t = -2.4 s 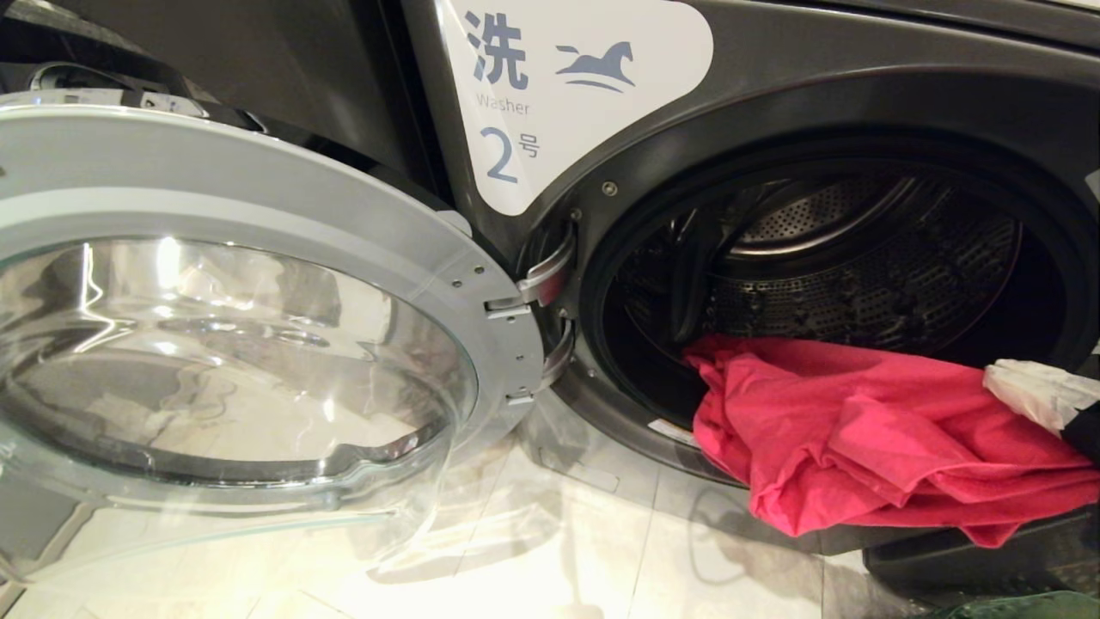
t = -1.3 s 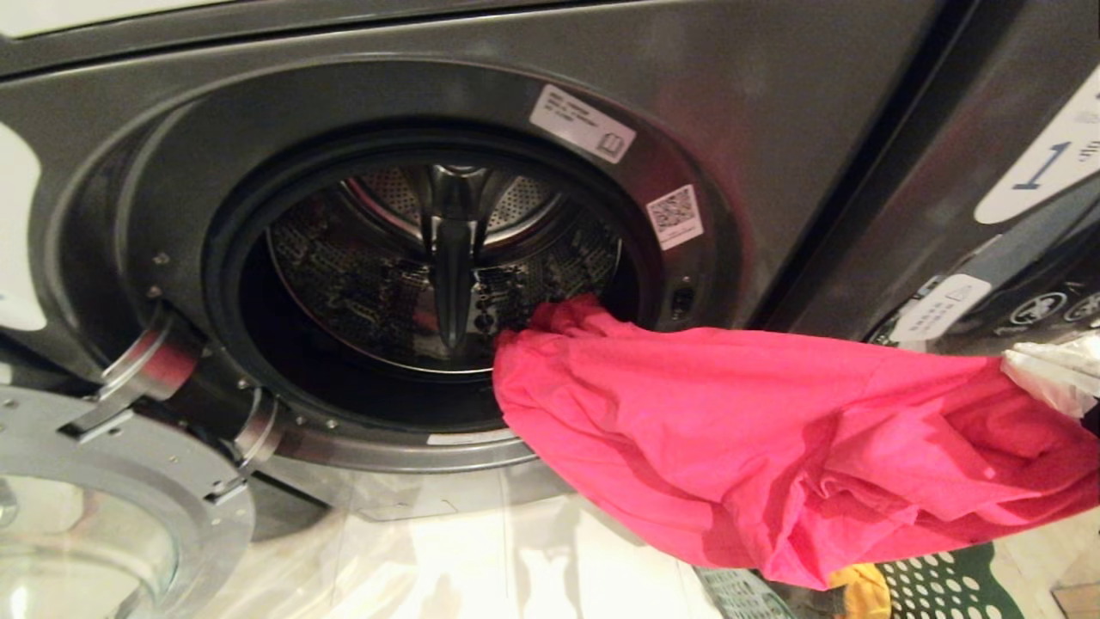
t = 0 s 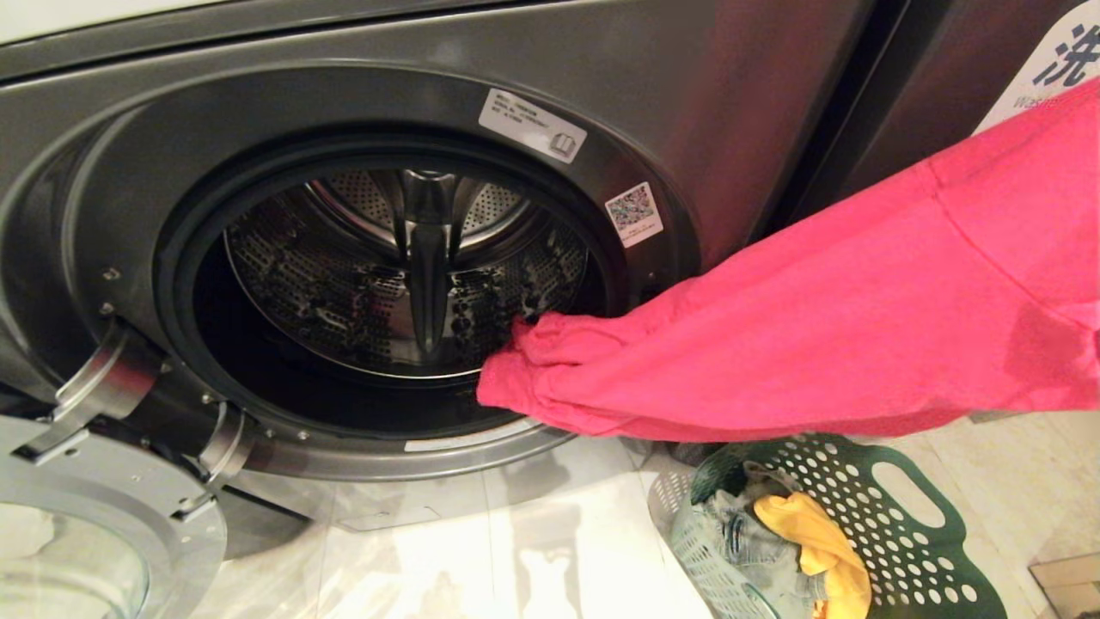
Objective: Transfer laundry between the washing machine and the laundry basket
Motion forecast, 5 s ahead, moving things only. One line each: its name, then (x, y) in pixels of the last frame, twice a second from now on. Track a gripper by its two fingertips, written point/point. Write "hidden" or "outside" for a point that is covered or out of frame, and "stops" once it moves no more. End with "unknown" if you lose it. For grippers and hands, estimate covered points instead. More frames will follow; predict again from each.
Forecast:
pink-red garment: (877, 315) (886, 326) (894, 332) (901, 336) (928, 392) (993, 466) (954, 453) (942, 489) (926, 559) (914, 557) (897, 555)

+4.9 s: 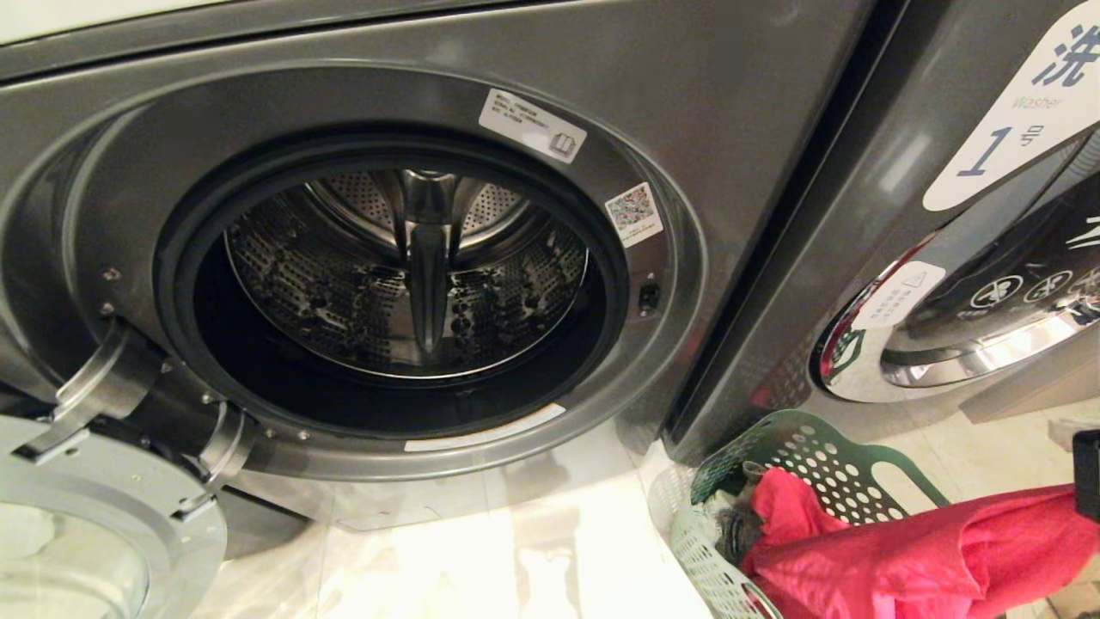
pink-red garment: (902, 555) (859, 553) (818, 550) (794, 552) stops
right gripper: (1052, 487)/(1055, 499) (1017, 448)/(1063, 395) (983, 413)/(1070, 302) (973, 410)/(1079, 293) (1012, 431)/(1080, 329) (1020, 499)/(1058, 477) (1028, 559)/(1040, 605) outside outside outside outside

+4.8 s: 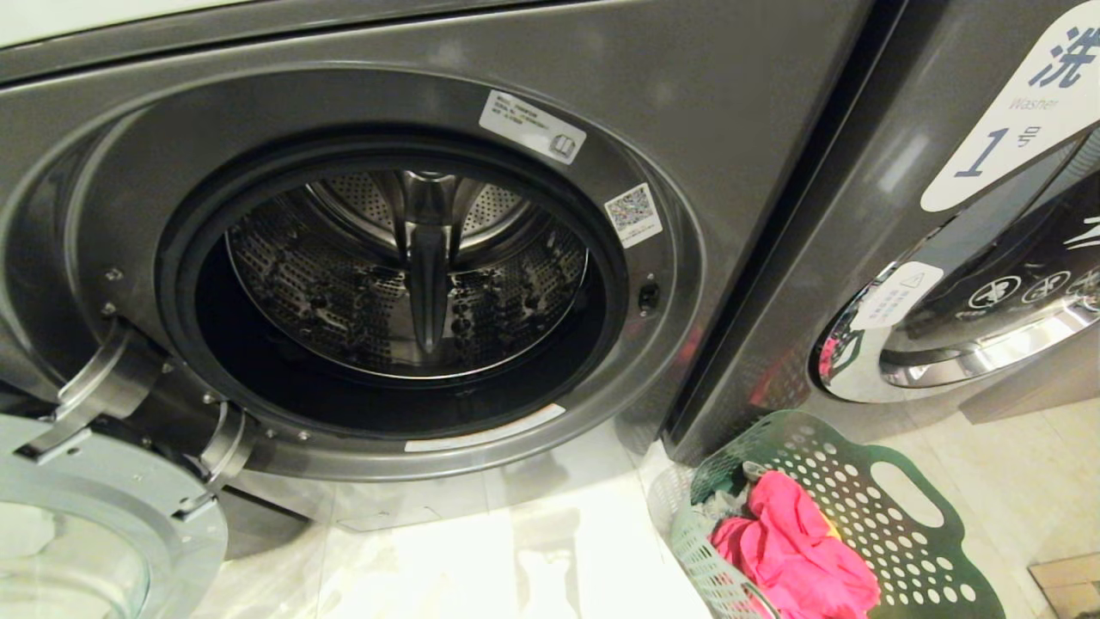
pink-red garment: (794, 552) (793, 553) (788, 561) (782, 573) (778, 584) (767, 586) (738, 578) (706, 569) (705, 569) (702, 569) (659, 572)

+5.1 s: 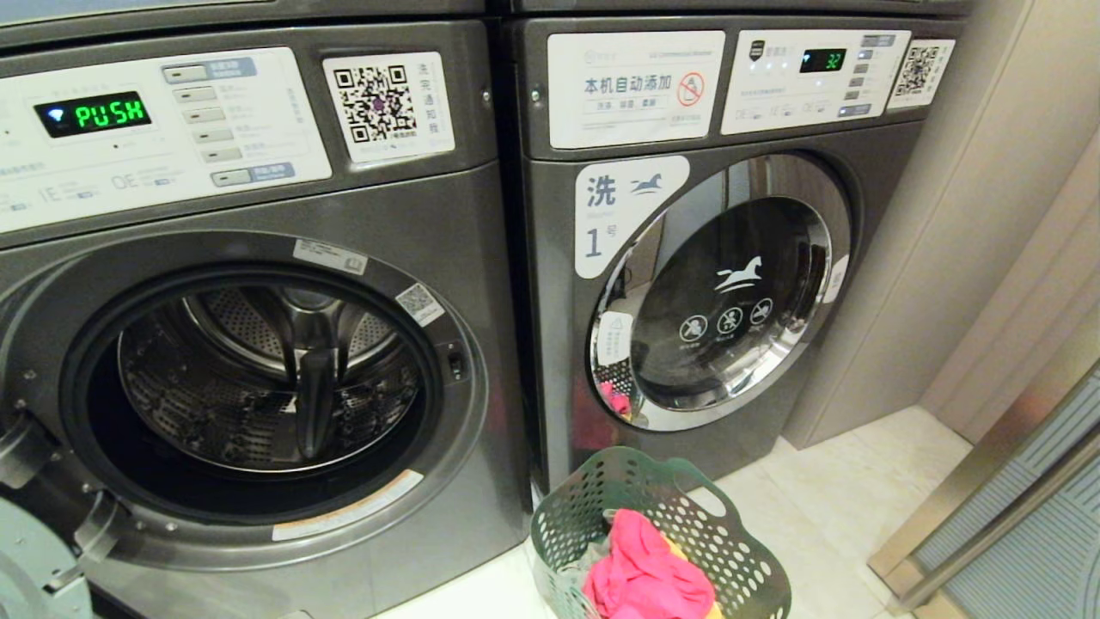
pink-red garment: (648, 573) (598, 574) (570, 575) (571, 576) (585, 576) (651, 582) (707, 589) (709, 576) (706, 555) stops

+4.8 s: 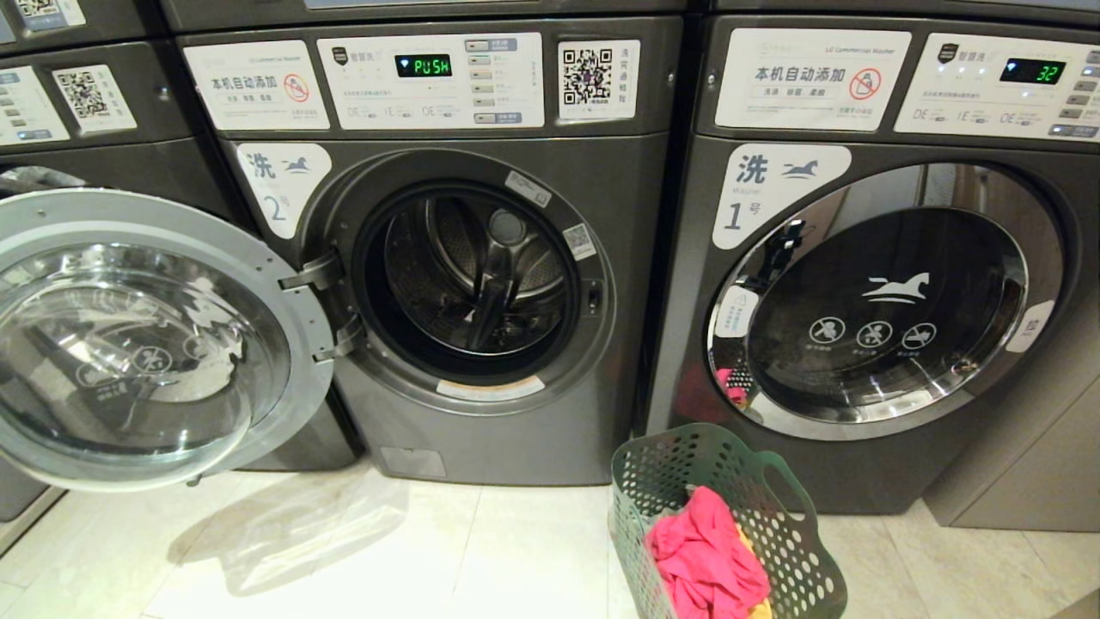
pink-red garment: (706, 555) (706, 555) (706, 555) (706, 555) (706, 555) (706, 555) (706, 555) (724, 555) (768, 555) (796, 554) (796, 554)

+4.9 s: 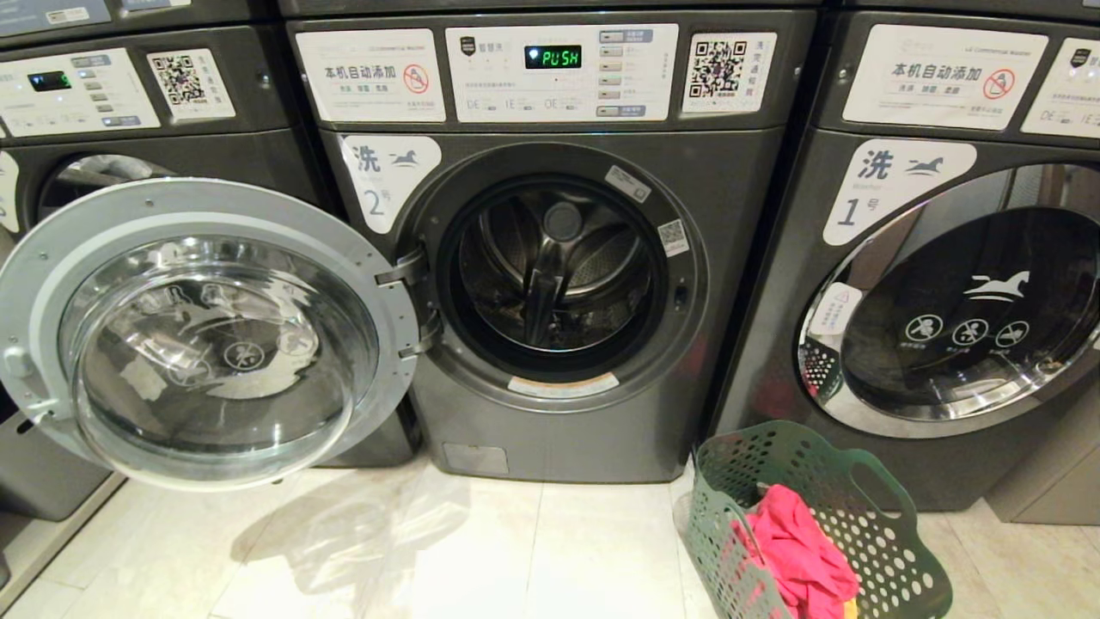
left gripper: outside outside outside outside (60, 212)/(53, 222) (87, 232)/(80, 241) (124, 221)/(120, 232) (151, 236)/(146, 245) (136, 243)/(130, 253) (128, 221)/(121, 232) (120, 195)/(113, 206)

